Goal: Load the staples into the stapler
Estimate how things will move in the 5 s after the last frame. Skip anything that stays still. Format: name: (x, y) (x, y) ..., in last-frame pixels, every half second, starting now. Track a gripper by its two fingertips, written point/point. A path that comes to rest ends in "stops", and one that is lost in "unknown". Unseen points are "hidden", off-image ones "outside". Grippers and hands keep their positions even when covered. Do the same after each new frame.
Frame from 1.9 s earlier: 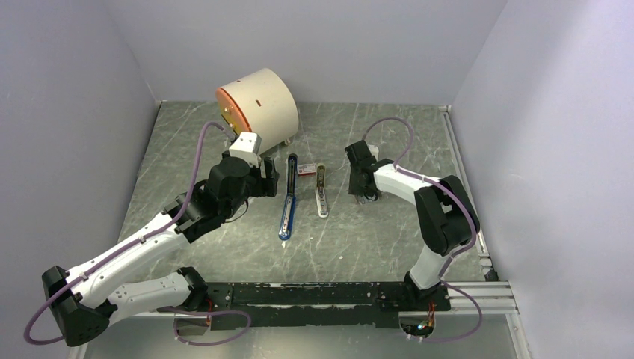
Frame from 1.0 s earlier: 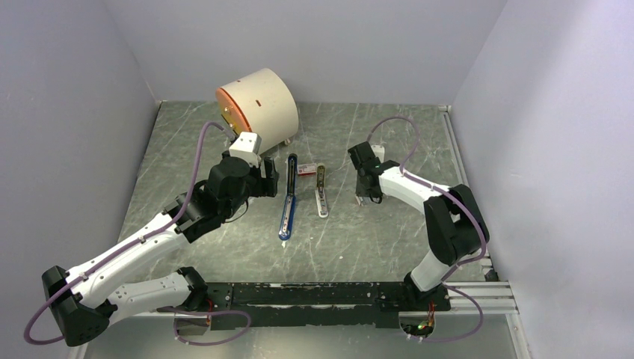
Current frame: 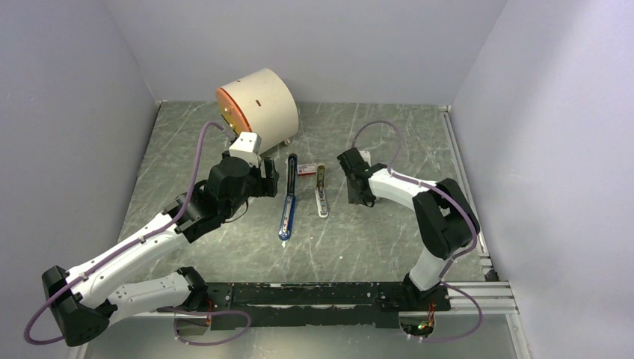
robot's right gripper: (356, 201)/(364, 200) (360, 198)/(367, 197) (360, 199)/(366, 198) (356, 198)/(359, 197) (355, 197)/(358, 196) (355, 195)/(359, 195) (357, 193)/(362, 193) (358, 195)/(361, 195) (356, 192)/(358, 192) (352, 194)/(354, 194) (334, 223)/(336, 224)

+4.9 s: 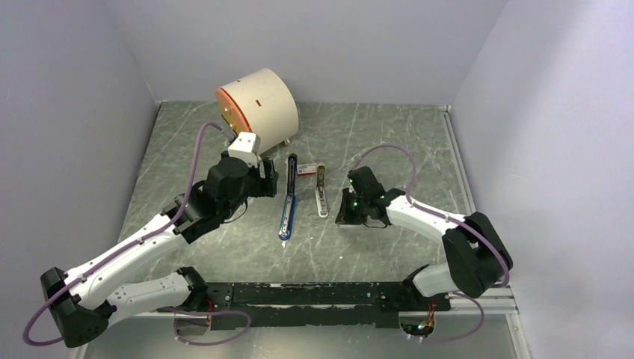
robot's left gripper: (253, 169)/(278, 173) (254, 170)/(278, 174) (254, 170)/(278, 174) (254, 170)/(278, 174) (254, 170)/(278, 174) (249, 191)/(274, 190) (254, 209)/(279, 206) (256, 209)/(281, 206) (266, 212)/(288, 211) (292, 206)/(309, 207) (315, 181)/(323, 180)
robot's right gripper: (337, 221)/(338, 221) (319, 234)/(320, 235) (318, 243)/(320, 243) (319, 241)/(323, 242) (319, 234)/(327, 234) (316, 235)/(332, 232) (317, 241)/(328, 239) (319, 241)/(324, 241) (318, 237)/(321, 237) (318, 187)/(320, 187) (318, 164)/(318, 165)

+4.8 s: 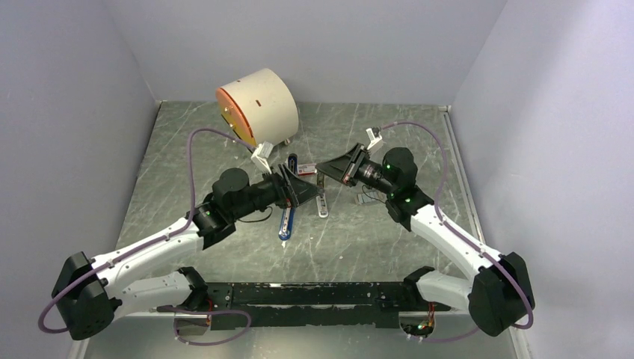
robot's left gripper: (311, 189)/(322, 188) (321, 177)/(325, 176) (321, 171)/(323, 171) (325, 173)/(325, 173) (323, 171)/(324, 172) (323, 172)/(324, 172) (321, 175)/(322, 175) (298, 209)/(301, 210) (303, 236)/(306, 238) (301, 238)/(313, 243) (297, 207)/(319, 214)
robot's right gripper: (317, 166)/(318, 167) (320, 162)/(320, 163) (322, 164)/(322, 164) (323, 164)/(323, 165) (324, 164)/(324, 165) (325, 165)/(324, 166) (326, 164)/(329, 170) (341, 172)/(351, 181) (354, 178)/(368, 187) (359, 184)/(373, 192) (349, 200)/(365, 207)

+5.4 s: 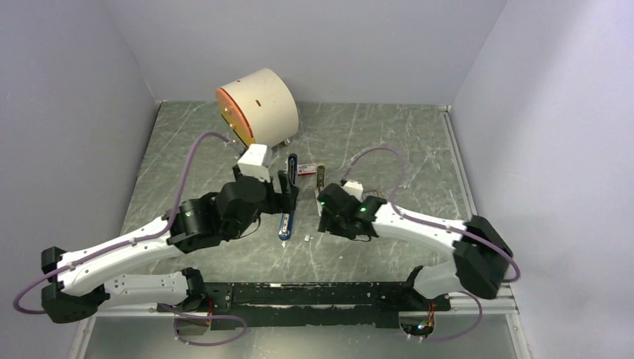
robot's left gripper: (270, 183)/(298, 188) (239, 176)/(268, 176) (239, 178)/(267, 179) (240, 178)/(267, 179) (237, 177)/(265, 177) (207, 171)/(237, 167) stops
robot's right gripper: (321, 228)/(338, 232) (305, 230)/(315, 232) (304, 234)/(313, 235) (308, 234)/(311, 235) (303, 224)/(306, 224) (286, 200)/(289, 200) stops

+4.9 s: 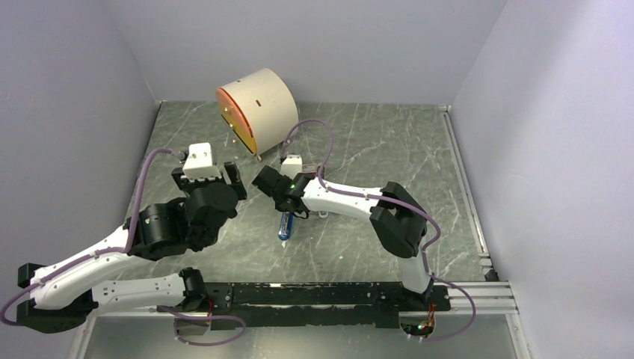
robot's left gripper: (207, 174)/(237, 170) (207, 174)/(237, 170) (207, 174)/(238, 170) (207, 174)/(238, 170) (207, 174)/(238, 170) (207, 174)/(238, 170) (207, 175)/(238, 171) (208, 175)/(238, 171) (208, 175)/(238, 171) (209, 175)/(240, 172) (224, 187)/(253, 185)
robot's right gripper: (287, 203)/(289, 203) (287, 203)/(290, 203) (287, 205)/(290, 205) (288, 206)/(291, 206) (288, 206)/(291, 206) (287, 204)/(290, 204) (287, 205)/(290, 205) (288, 207)/(291, 207) (285, 208)/(292, 208) (285, 199)/(299, 200) (291, 167)/(312, 169)

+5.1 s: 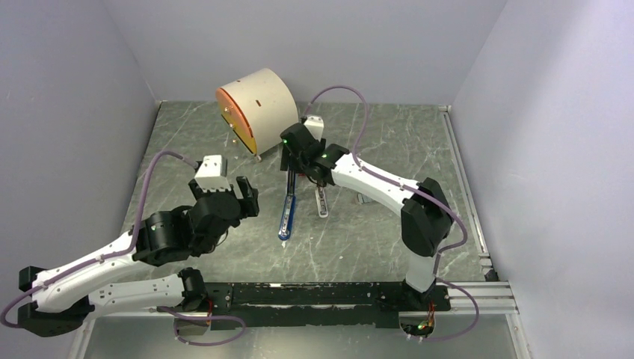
blue stapler: (288, 197) (289, 197) (292, 196) (295, 194) (296, 196) (299, 200) (302, 205) (304, 210) (305, 213) stops
robot's left gripper: (228, 191)/(256, 189) (241, 202)/(269, 200) (258, 207)/(280, 206) (271, 221)/(280, 220) (286, 226)/(292, 225) (295, 225)/(298, 224) (297, 221)/(298, 221) (298, 220)/(299, 219) stops
robot's right gripper: (287, 162)/(307, 164) (288, 160)/(298, 160) (294, 157)/(302, 156) (291, 155)/(299, 154) (290, 156)/(298, 155) (293, 163)/(301, 163) (294, 168)/(302, 166) (296, 177)/(304, 176) (299, 180)/(307, 179) (300, 190)/(309, 189) (302, 207)/(311, 205)

